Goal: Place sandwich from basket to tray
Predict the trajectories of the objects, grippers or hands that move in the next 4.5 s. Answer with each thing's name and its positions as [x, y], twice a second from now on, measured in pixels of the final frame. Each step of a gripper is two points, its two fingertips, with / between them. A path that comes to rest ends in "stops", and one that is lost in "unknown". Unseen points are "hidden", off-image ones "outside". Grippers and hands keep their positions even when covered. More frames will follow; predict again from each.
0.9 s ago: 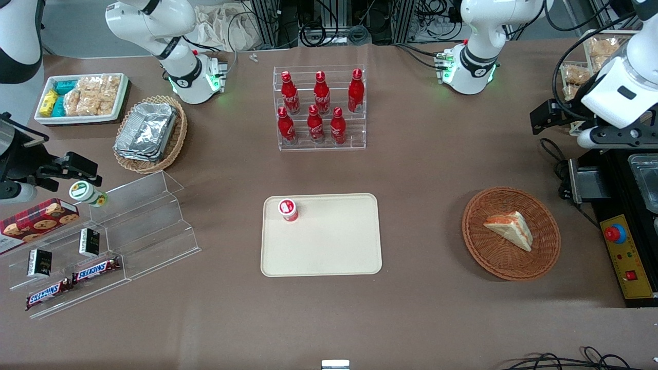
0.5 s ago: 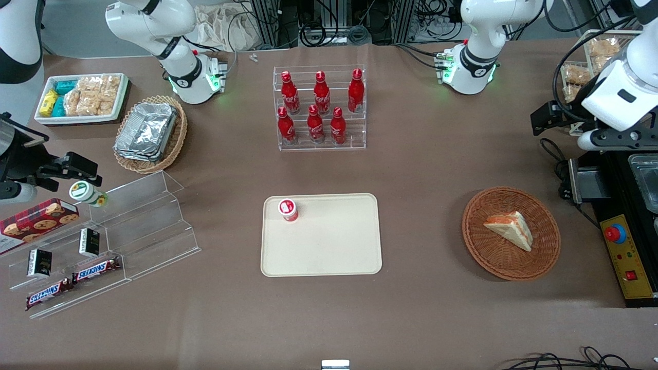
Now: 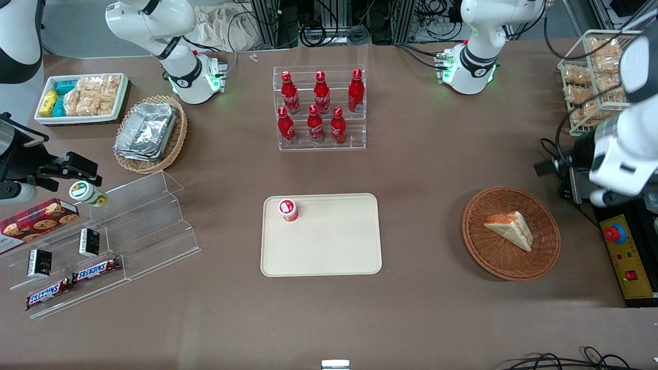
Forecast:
triangular sandwich: [511, 228] [511, 228] [511, 228] [511, 228] [500, 220] [436, 214] [377, 219] [367, 224] stops
right gripper: [537, 165]/[541, 175] [535, 215]/[540, 225] [513, 224]/[519, 236] [507, 228]/[516, 240] [500, 209]/[500, 220] [431, 208]/[441, 212] [368, 220]/[388, 220] [369, 218]/[391, 221] [390, 206]/[414, 214] [410, 194]/[437, 208]

